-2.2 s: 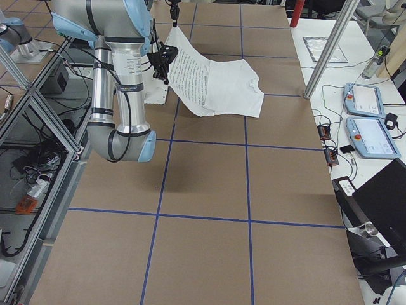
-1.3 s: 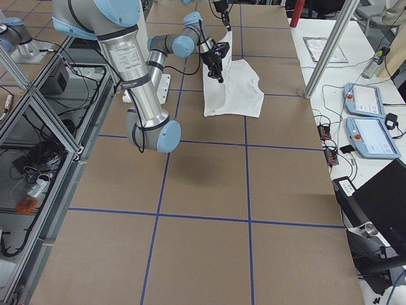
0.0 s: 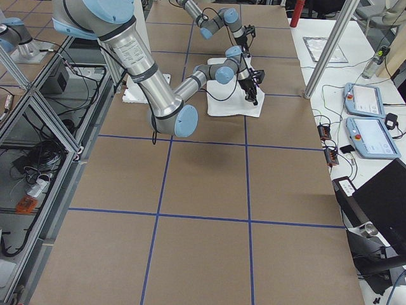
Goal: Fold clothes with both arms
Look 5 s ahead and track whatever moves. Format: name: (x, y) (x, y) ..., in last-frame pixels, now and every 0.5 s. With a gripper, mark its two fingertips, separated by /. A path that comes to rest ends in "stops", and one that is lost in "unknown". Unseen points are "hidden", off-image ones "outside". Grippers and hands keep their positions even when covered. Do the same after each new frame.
white T-shirt: (234, 88) (234, 88) (234, 88) (234, 88) (234, 88) (234, 88) (234, 88) (235, 86) (238, 81) (240, 77) (245, 74)
robot's left gripper: (249, 58)/(249, 58) (249, 57)/(249, 58) (240, 48)/(237, 54) (223, 53)/(220, 58) (217, 57)/(214, 62) (215, 58)/(213, 62) (213, 61)/(210, 66) (213, 64)/(212, 66) (214, 61)/(214, 61) (234, 50)/(233, 50) (266, 47)/(266, 48)
robot's right gripper: (256, 105)/(256, 105) (257, 104)/(256, 107) (253, 96)/(251, 106) (250, 96)/(248, 106) (249, 96)/(247, 107) (248, 96)/(247, 106) (248, 95)/(247, 105) (248, 95)/(247, 105) (248, 95)/(247, 105) (247, 94)/(246, 105) (244, 92)/(243, 102)

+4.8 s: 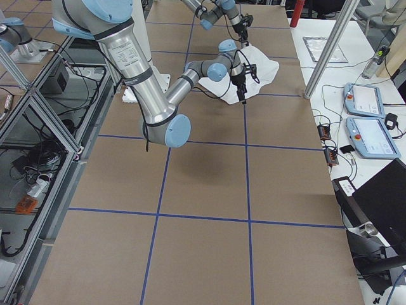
white T-shirt: (242, 74) (250, 74) (255, 73) stops
robot's left gripper: (253, 46)/(252, 47) (275, 50)/(275, 50) (271, 45)/(268, 49) (268, 40)/(263, 46) stops
robot's right gripper: (245, 93)/(244, 103) (243, 91)/(242, 101) (239, 83)/(236, 94) (239, 79)/(234, 88) (240, 77)/(235, 85) (237, 80)/(232, 88) (234, 82)/(229, 90) (230, 85)/(225, 93) (228, 86)/(224, 93) (227, 87)/(224, 92) (226, 89)/(226, 89)

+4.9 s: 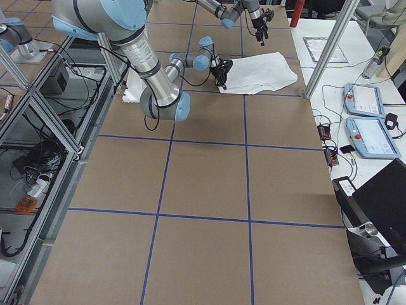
robot's left gripper: (267, 40)/(263, 47) (267, 40)/(263, 47) (267, 40)/(263, 47) (266, 40)/(263, 47) (263, 39)/(259, 45) (259, 37)/(256, 43) stops
robot's right gripper: (226, 89)/(226, 89) (225, 87)/(225, 87) (230, 78)/(227, 85) (229, 74)/(227, 83) (226, 76)/(229, 82) (224, 82)/(229, 85) (225, 82)/(228, 84) (224, 83)/(227, 85) (224, 82)/(226, 83) (227, 83)/(227, 83) (229, 88)/(229, 88)

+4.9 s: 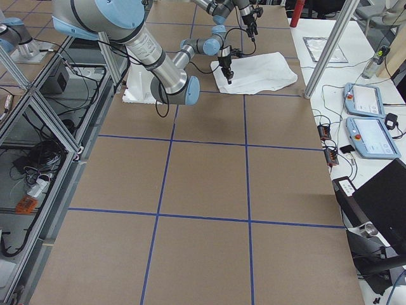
robot's right gripper: (230, 86)/(230, 86) (227, 95)/(227, 95) (228, 90)/(230, 93) (226, 81)/(227, 91) (221, 85)/(216, 94) (221, 87)/(215, 94) (220, 87)/(215, 93) (221, 87)/(217, 92) (221, 90)/(221, 91) (224, 91)/(224, 91) (213, 92)/(213, 92)

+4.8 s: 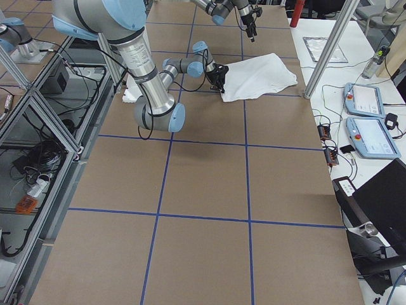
white T-shirt: (256, 78) (249, 80) (241, 82) (241, 82) (241, 82) (241, 82) (241, 82) (241, 82) (241, 82) (241, 82) (232, 82)
robot's left gripper: (255, 37)/(253, 43) (255, 37)/(253, 43) (243, 42)/(241, 47) (214, 52)/(216, 56) (200, 62)/(204, 66) (197, 66)/(200, 70) (197, 67)/(199, 71) (198, 68)/(200, 71) (198, 69)/(200, 72) (199, 70)/(200, 71) (200, 63)/(200, 63)
robot's right gripper: (221, 93)/(221, 94) (205, 88)/(205, 88) (202, 87)/(202, 87) (203, 87)/(203, 87) (203, 87)/(203, 87) (204, 86)/(204, 87) (204, 87)/(204, 87) (204, 86)/(204, 87) (204, 86)/(204, 87) (204, 86)/(204, 87) (202, 82)/(202, 82)

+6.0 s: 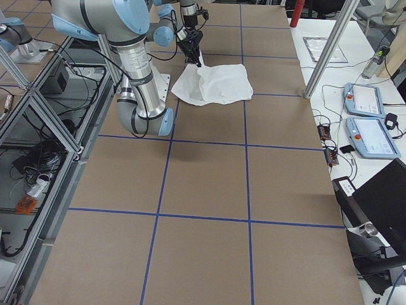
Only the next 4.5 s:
white T-shirt: (212, 83) (219, 82) (226, 82) (230, 82) stops
robot's left gripper: (195, 48)/(195, 48) (216, 47)/(216, 47) (237, 54)/(237, 54) (245, 62)/(245, 62) (247, 63)/(247, 63) (250, 48)/(250, 54) (251, 42)/(249, 49) stops
robot's right gripper: (199, 67)/(199, 67) (221, 72)/(221, 72) (237, 76)/(237, 76) (243, 81)/(243, 81) (245, 82)/(245, 83) (248, 73)/(247, 80) (235, 71)/(232, 80) (228, 76)/(225, 84) (226, 76)/(223, 83) (225, 81)/(225, 81)

